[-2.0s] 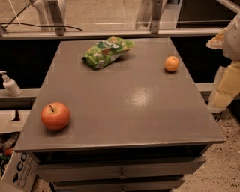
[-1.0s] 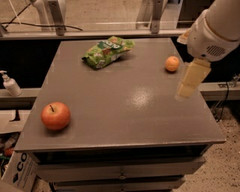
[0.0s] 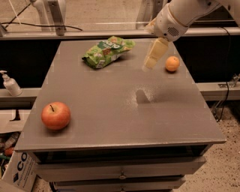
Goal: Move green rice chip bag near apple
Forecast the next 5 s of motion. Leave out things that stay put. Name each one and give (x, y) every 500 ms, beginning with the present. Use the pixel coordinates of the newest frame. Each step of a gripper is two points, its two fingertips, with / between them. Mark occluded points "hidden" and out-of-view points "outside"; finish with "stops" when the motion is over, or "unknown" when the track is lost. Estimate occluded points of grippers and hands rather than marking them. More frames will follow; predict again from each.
robot gripper with yellow fingers: (145, 69)/(145, 28) (145, 70)/(145, 30) (137, 66)/(142, 28) (127, 60)/(136, 23) (117, 54)/(127, 20) (109, 56)/(118, 24) (104, 60)/(112, 30) (103, 64)/(110, 37) (104, 63)/(110, 42) (106, 57)/(110, 46) (109, 50)/(111, 43)

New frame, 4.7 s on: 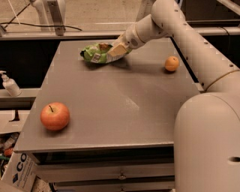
green rice chip bag: (105, 52) (105, 51) (103, 53) (99, 58) (93, 65) (89, 74) (86, 83) (83, 85) (83, 85) (83, 85) (87, 84)
robot gripper with yellow fingers: (108, 54)/(111, 46) (109, 48)/(112, 42) (109, 48)/(111, 42) (105, 53)/(108, 47) (100, 60)/(103, 54) (96, 69)/(99, 63) (93, 78)/(95, 72) (91, 81)/(93, 74) (91, 81)/(93, 74) (91, 81)/(93, 74) (91, 92)/(99, 70)

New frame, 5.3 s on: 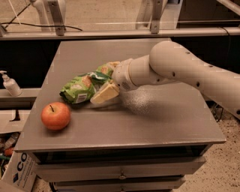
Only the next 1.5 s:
robot gripper with yellow fingers: (91, 101)/(105, 65) (99, 103)/(114, 59) (113, 94)/(126, 48) (125, 87)/(135, 39)

